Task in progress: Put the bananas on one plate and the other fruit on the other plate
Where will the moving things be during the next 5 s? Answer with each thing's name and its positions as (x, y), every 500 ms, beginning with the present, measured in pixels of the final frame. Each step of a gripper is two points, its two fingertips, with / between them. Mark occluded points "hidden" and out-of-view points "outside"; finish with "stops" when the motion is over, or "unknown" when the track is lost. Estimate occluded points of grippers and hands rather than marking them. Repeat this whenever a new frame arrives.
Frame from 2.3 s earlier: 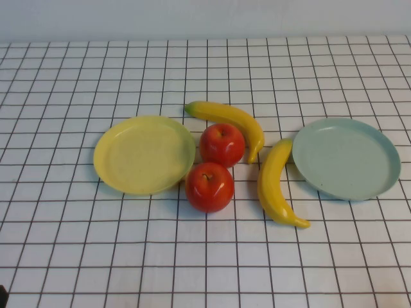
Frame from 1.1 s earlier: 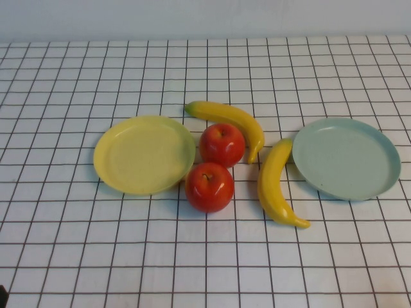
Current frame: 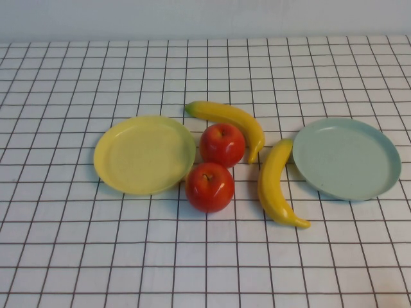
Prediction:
robot's left gripper: outside outside (135, 145)/(160, 180) (212, 150)/(232, 191) (207, 153)/(228, 190) (211, 169)/(222, 186) (216, 171)/(216, 171) (212, 135)/(214, 137) (200, 171)/(224, 203) (198, 166)/(222, 197) (197, 163)/(222, 194)

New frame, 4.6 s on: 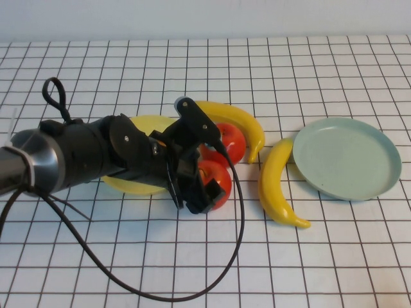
red apple: (207, 185) (208, 184) (209, 153) (137, 115) (127, 149) (126, 149) (127, 153) stops
red apple: (222, 146) (222, 146) (222, 146) (222, 146) (222, 146) (222, 146) (222, 146) (222, 145) (223, 142) (222, 140) (208, 131)
robot's left gripper: (198, 165)/(222, 196) (198, 164)/(221, 193) (201, 131)/(219, 159) (123, 97)/(149, 117) (116, 130)/(140, 148) (108, 103)/(136, 127) (181, 92)/(204, 121) (216, 114)/(233, 145) (216, 120)/(233, 150) (220, 122)/(237, 147) (214, 109)/(229, 134)

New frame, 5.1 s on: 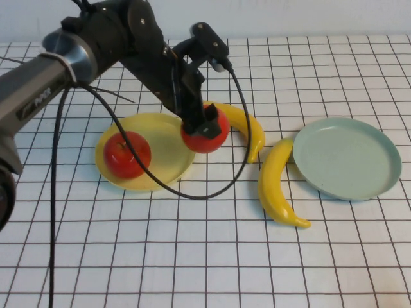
red apple: (127, 155) (116, 155) (124, 157) stops
red apple: (205, 130) (160, 122) (156, 126) (164, 127) (171, 126) stops
robot's left gripper: (198, 109)/(214, 132) (142, 102)/(162, 121) (144, 108)/(168, 127) (148, 106)/(173, 125) (138, 70)/(165, 93) (177, 87)/(180, 89) (125, 103)/(125, 103) outside outside outside outside

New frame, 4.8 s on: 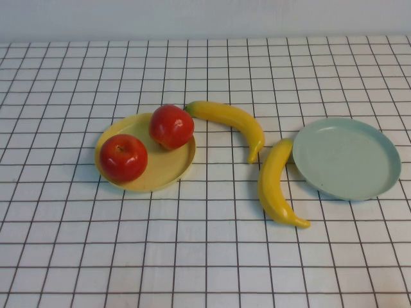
yellow banana: (275, 186) (275, 186) (275, 186) (275, 186) (275, 186) (275, 186) (275, 186) (275, 175) (277, 157) (298, 138) (379, 124)
robot's right gripper: outside outside outside outside outside outside (303, 146)/(312, 145) (261, 194)/(291, 183) (263, 200)/(281, 193) (277, 145)/(295, 137) (376, 133)/(396, 130)

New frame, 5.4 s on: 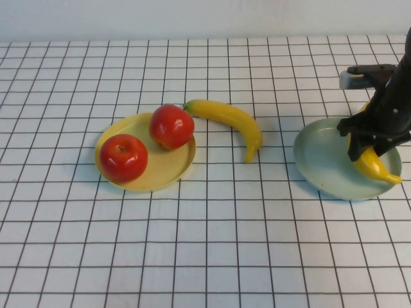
yellow banana with green tip: (231, 121) (231, 121) (231, 121) (232, 121) (233, 122) (257, 106) (299, 94) (316, 124) (327, 152) (324, 155) (324, 155)
robot's right gripper: (354, 155)/(371, 153) (344, 138)/(370, 135) (264, 121)/(288, 113) (237, 141)/(259, 132) (242, 142)/(263, 133) (258, 132)/(274, 127) (323, 121)/(343, 117) (339, 164)/(359, 162) (348, 174)/(371, 170) (368, 117)/(379, 115) (404, 140)/(404, 140)

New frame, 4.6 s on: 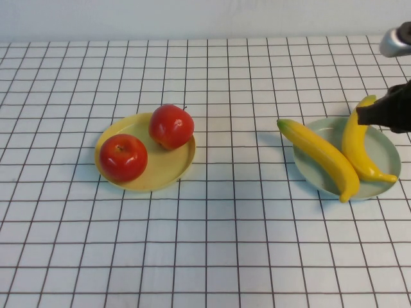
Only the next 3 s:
robot's right gripper: (379, 109)/(383, 109) outside outside outside outside outside outside

